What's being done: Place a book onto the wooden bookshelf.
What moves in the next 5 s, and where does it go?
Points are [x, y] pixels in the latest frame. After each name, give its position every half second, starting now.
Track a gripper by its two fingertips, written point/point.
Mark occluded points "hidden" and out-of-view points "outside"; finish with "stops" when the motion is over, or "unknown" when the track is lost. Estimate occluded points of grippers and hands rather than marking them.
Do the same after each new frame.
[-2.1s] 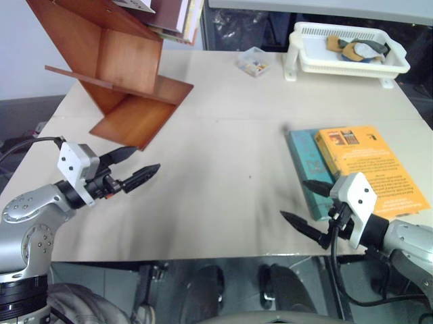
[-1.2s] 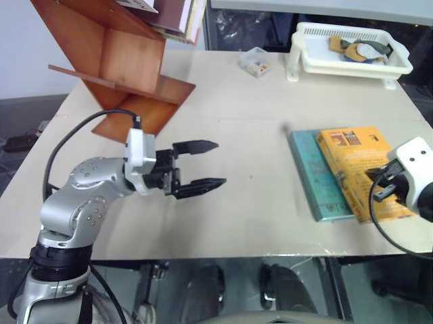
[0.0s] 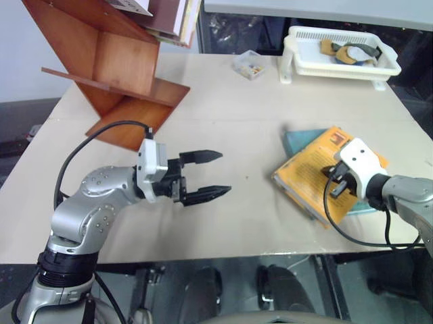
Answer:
orange book: [329, 176] [338, 178] [338, 173] [338, 173] [338, 173] [336, 169] [330, 164] [328, 163] [326, 163] [325, 163] [321, 161]
left gripper: [231, 188]/[223, 155] [231, 187]/[223, 155] [232, 186]/[224, 155] [234, 186]/[226, 155] [236, 185]/[227, 153] [235, 186]/[224, 155] [234, 187]/[222, 156] [234, 185]/[222, 155] [235, 182]/[222, 153] [235, 180]/[222, 151] [244, 163]/[231, 142]
right gripper: [321, 171]/[323, 169] [327, 175]/[328, 172] [313, 218]/[315, 215] [342, 192]/[344, 190] [390, 166]/[391, 163] [376, 158]/[378, 155] [365, 159]/[366, 156] [363, 160]/[364, 156] [364, 161]/[366, 158] [366, 163]/[368, 160] [342, 200]/[371, 174]

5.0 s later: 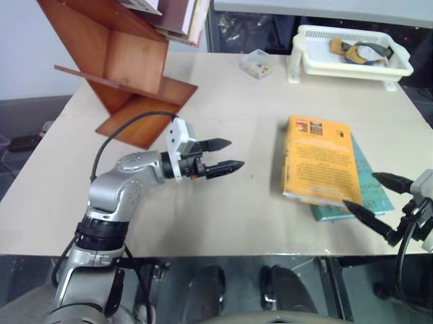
orange book: [321, 161] [321, 161] [325, 162] [326, 162] [327, 162] [314, 150] [265, 121] [197, 86] [138, 59] [115, 69] [113, 70]
left gripper: [244, 163]/[231, 142] [281, 149]/[270, 161] [302, 149]/[289, 163] [312, 153]/[300, 165] [308, 156]/[299, 164] [290, 148]/[285, 154] [238, 122]/[233, 122] [168, 89]/[162, 81] [108, 64]/[104, 46] [90, 67]/[94, 39] [85, 64]/[57, 30]
right gripper: [342, 200]/[371, 174] [309, 200]/[342, 173] [306, 193]/[341, 169] [319, 205]/[355, 184] [340, 213]/[378, 191] [332, 205]/[368, 178] [318, 192]/[349, 164] [304, 180]/[328, 150] [291, 170]/[309, 139] [284, 171]/[303, 140] [283, 172]/[302, 140]

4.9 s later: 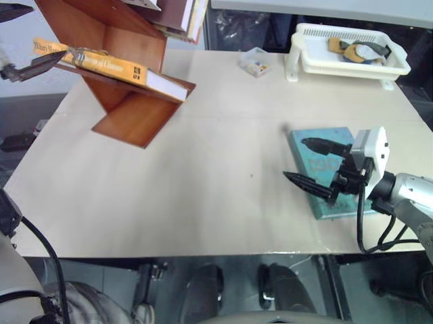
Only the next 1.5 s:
left gripper: [68, 51]/[34, 9] [154, 119]/[152, 113] [185, 83]/[183, 78] [191, 86]/[189, 81]
right gripper: [283, 172]/[301, 140] [286, 169]/[304, 138] [282, 157]/[309, 126] [281, 151]/[307, 120]

